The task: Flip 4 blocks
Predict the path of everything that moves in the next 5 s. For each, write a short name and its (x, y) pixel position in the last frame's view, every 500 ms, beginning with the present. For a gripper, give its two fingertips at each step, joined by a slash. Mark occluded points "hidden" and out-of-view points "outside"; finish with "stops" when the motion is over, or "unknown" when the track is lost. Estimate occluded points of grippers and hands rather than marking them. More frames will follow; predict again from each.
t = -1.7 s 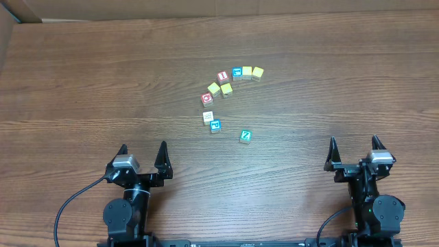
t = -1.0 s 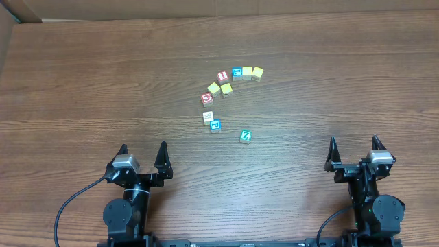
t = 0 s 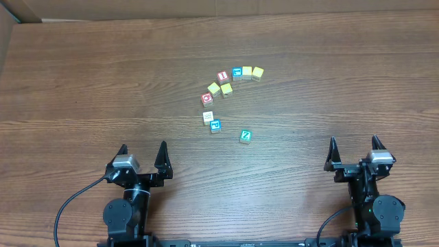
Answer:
robot's left gripper: (128, 146)/(162, 143) (128, 146)/(162, 143) (128, 146)/(162, 143) (128, 146)/(162, 143) (129, 146)/(162, 143) (142, 144)/(174, 148) (137, 128)/(172, 132) (160, 119)/(184, 111) (187, 127)/(199, 123) (191, 95)/(207, 93) (195, 106)/(214, 103)

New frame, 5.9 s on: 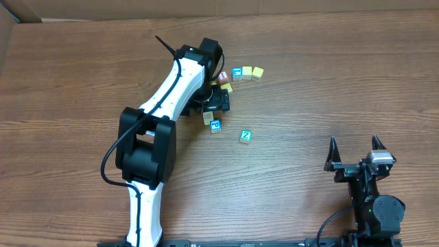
robot's left gripper: (192, 115)/(222, 111) (192, 115)/(222, 111) (192, 115)/(222, 111) (192, 115)/(222, 111) (195, 107)/(225, 103) (192, 112)/(219, 108) (188, 103)/(216, 98) (196, 105)/(214, 102) (197, 107)/(214, 105) (198, 112)/(214, 110) (200, 113)/(213, 111)

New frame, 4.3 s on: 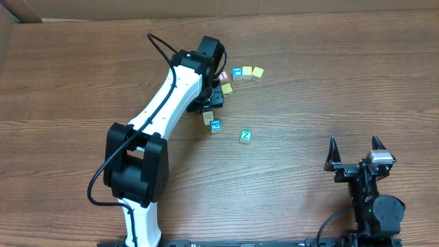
robot's left gripper: (199, 107)/(214, 105) (199, 112)/(214, 110) (200, 116)/(213, 114) (201, 119)/(213, 117) (203, 118)/(212, 116) (202, 119)/(211, 118) (203, 117)/(211, 116) stops

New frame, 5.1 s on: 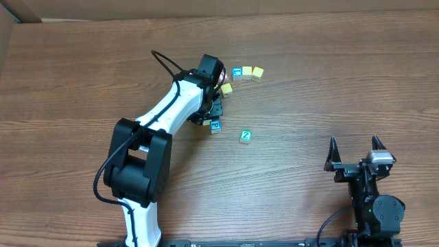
white picture block: (207, 119) (207, 119) (207, 119) (206, 119) (199, 120) (193, 125) (206, 139) (219, 152) stops
robot's left gripper: (202, 116)/(211, 115) (201, 117)/(212, 115) (202, 117)/(210, 116) (204, 117)/(208, 117) (196, 118)/(200, 117) (190, 121)/(194, 121) (211, 134)/(215, 134) (218, 148)/(221, 149) stops

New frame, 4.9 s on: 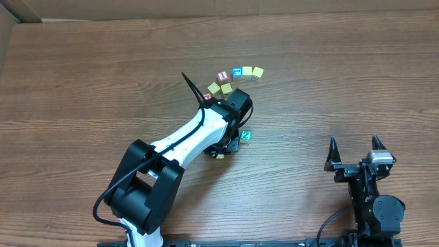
robot's left gripper: (216, 150)/(220, 150) (207, 148)/(223, 147) (206, 127)/(218, 127) (203, 149)/(203, 149) (207, 153)/(209, 153) (207, 150)/(207, 150) (202, 118)/(218, 116) (205, 116)/(225, 112) (205, 115)/(226, 111) (209, 111)/(229, 107) (210, 112)/(230, 108)

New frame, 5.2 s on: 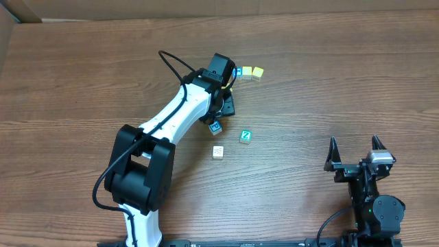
blue letter block: (215, 128) (215, 128) (215, 128) (215, 128) (215, 128) (214, 129) (213, 129) (212, 130) (207, 134) (201, 141) (200, 143)
robot's left gripper: (210, 115)/(227, 111) (205, 124)/(222, 121) (209, 129)/(223, 126) (211, 128)/(221, 125) (208, 132)/(218, 130) (208, 129)/(216, 128) (207, 129)/(216, 128) (208, 127)/(214, 127) (206, 128)/(210, 128) (197, 140)/(202, 140) (199, 144)/(203, 144)

